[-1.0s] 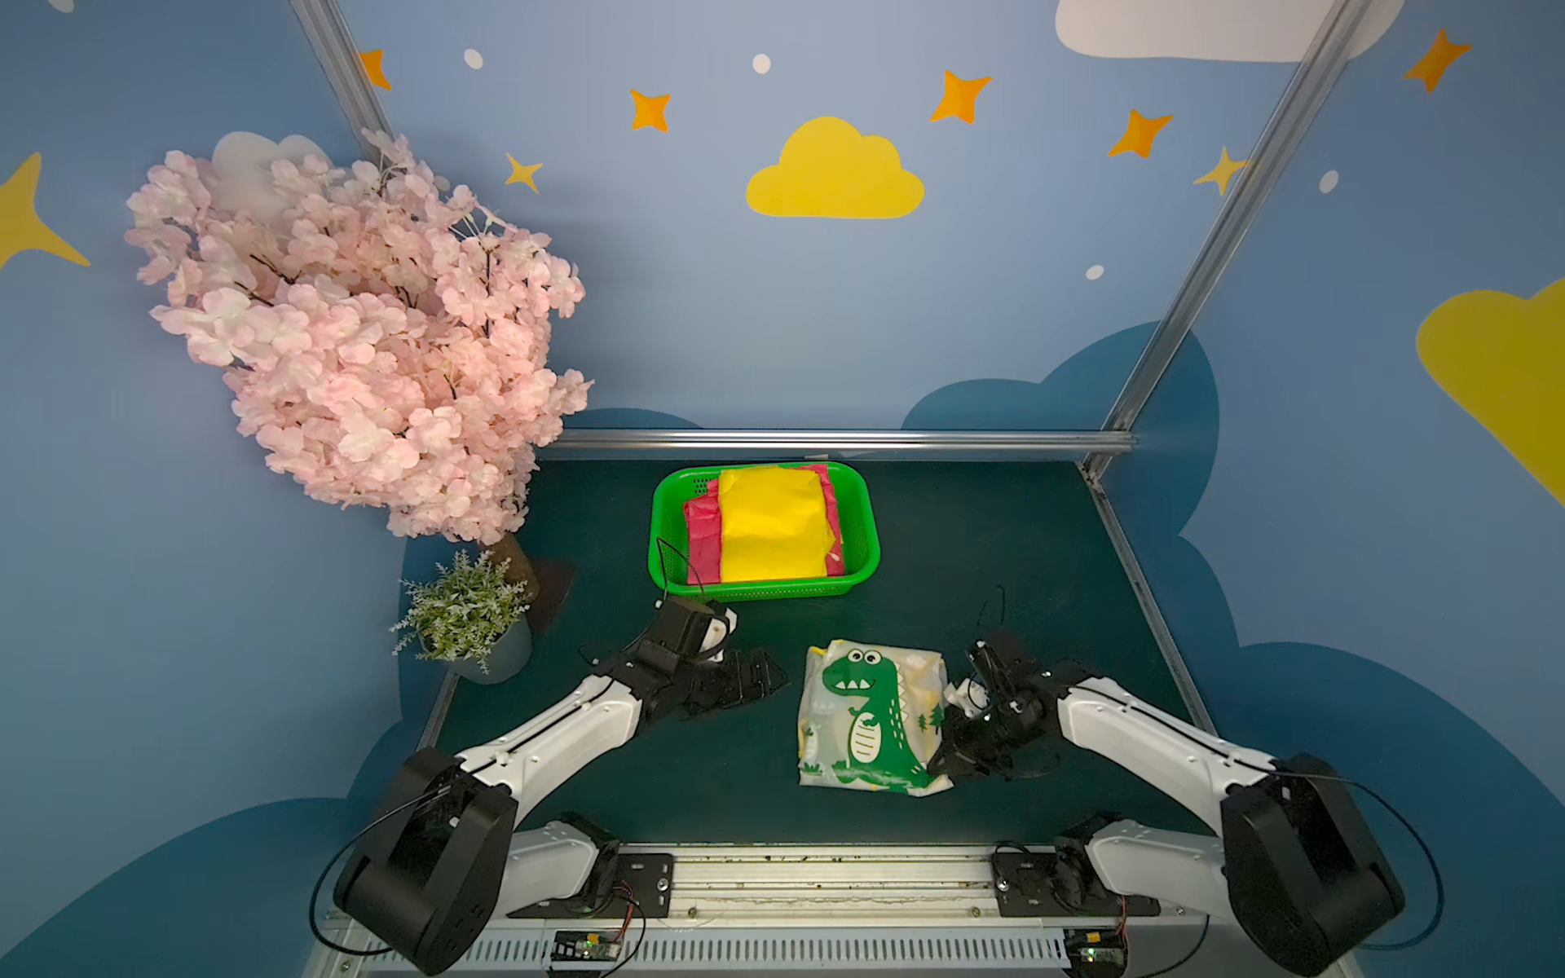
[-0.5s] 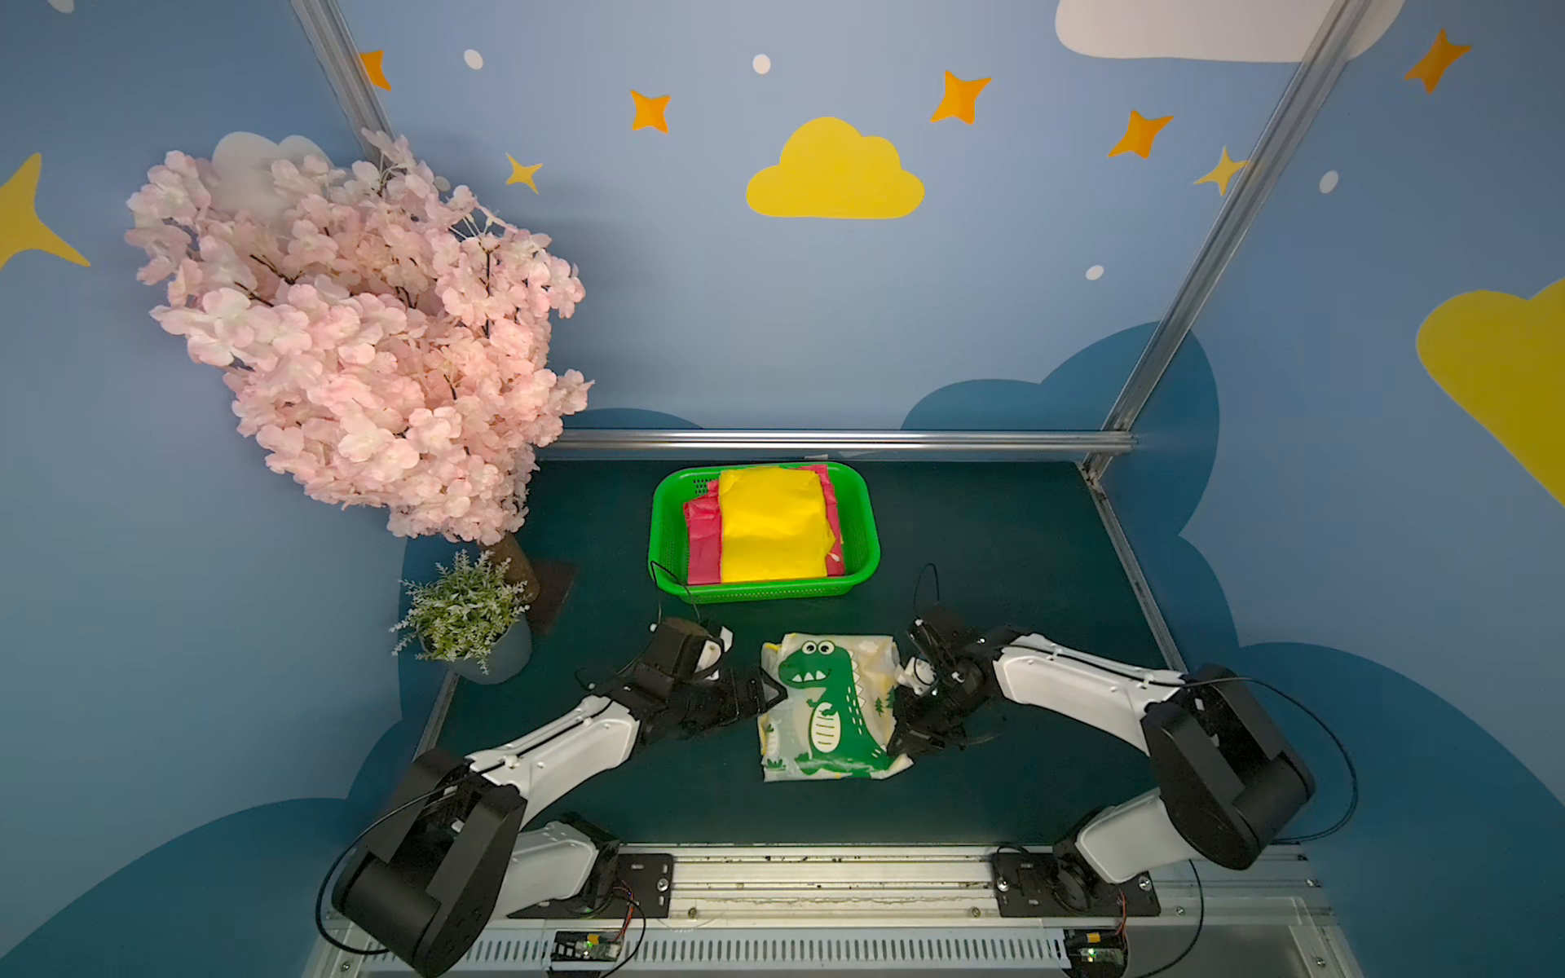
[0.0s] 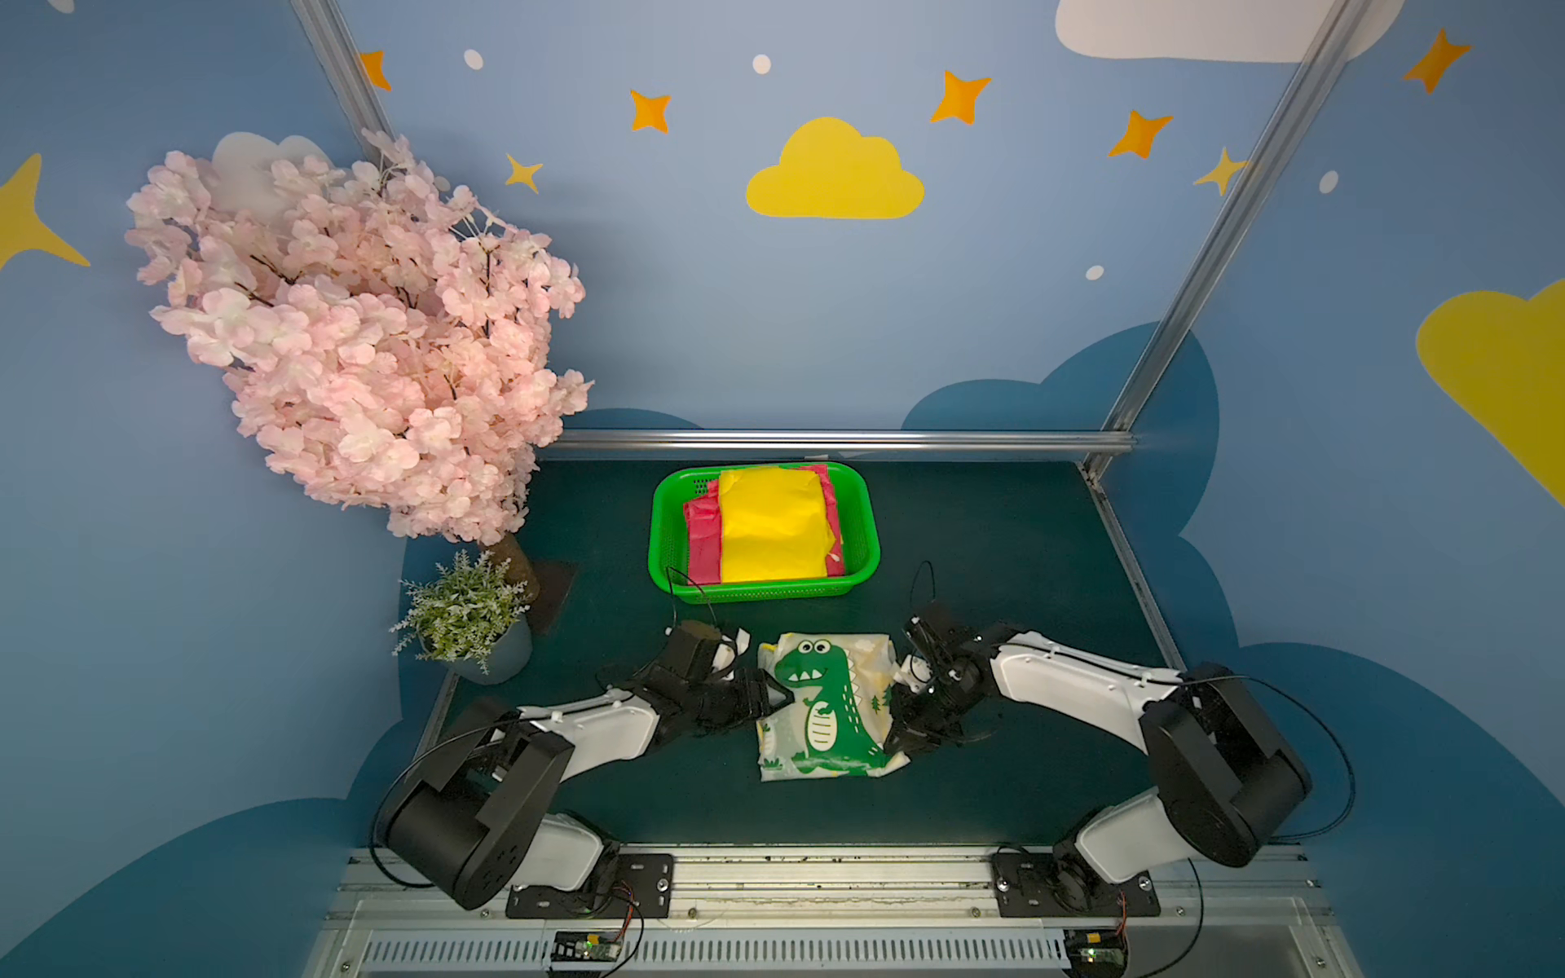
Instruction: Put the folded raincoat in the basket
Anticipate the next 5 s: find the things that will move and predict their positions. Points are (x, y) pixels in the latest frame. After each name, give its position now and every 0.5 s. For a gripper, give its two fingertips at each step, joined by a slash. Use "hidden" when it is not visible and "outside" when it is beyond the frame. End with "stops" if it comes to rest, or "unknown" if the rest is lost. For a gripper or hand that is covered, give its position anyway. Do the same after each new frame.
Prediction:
folded dinosaur print raincoat: (829, 707) (836, 709) (831, 652) (787, 537) (776, 525) stops
robot's left gripper: (769, 708)/(794, 698) (786, 705)/(786, 705) (769, 652)/(769, 652) (728, 542)/(728, 541) (723, 524)/(723, 524) (702, 534)/(732, 516) (717, 483)/(756, 462) (747, 509)/(779, 484) (745, 512)/(776, 487) (756, 532)/(790, 511) (750, 545)/(784, 524)
robot's right gripper: (887, 751)/(887, 751) (895, 754)/(896, 754) (896, 698)/(897, 698) (847, 570)/(848, 570) (827, 557)/(827, 557) (825, 546)/(846, 556) (825, 501)/(848, 511) (787, 538)/(806, 551) (791, 538)/(809, 552) stops

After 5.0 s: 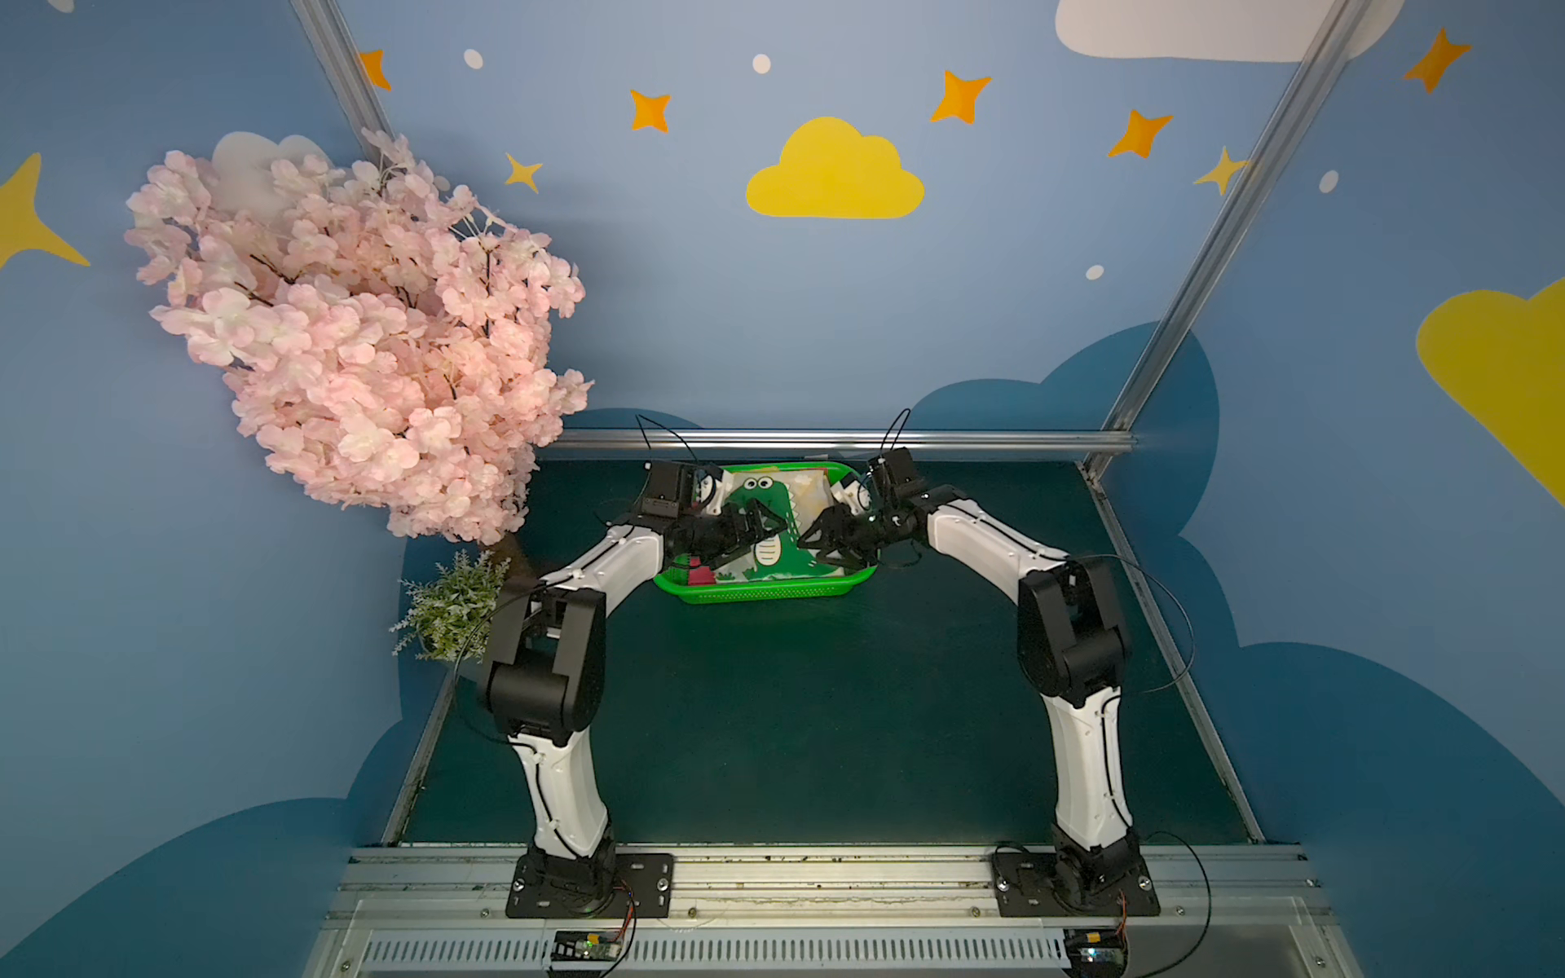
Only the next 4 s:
robot's left gripper: (750, 545)/(784, 524) (757, 501)/(796, 492) (734, 556)/(782, 559) (662, 603)/(721, 607) (614, 598)/(679, 596) (588, 612)/(649, 605) (596, 603)/(654, 599) (607, 591)/(663, 593) (612, 592)/(667, 594)
robot's right gripper: (800, 544)/(818, 556) (823, 497)/(842, 508) (903, 526)/(939, 536) (982, 565)/(1039, 582) (1021, 591)/(1084, 607) (1028, 590)/(1089, 606) (1011, 596)/(1070, 605) (998, 593)/(1056, 597) (998, 593)/(1055, 596)

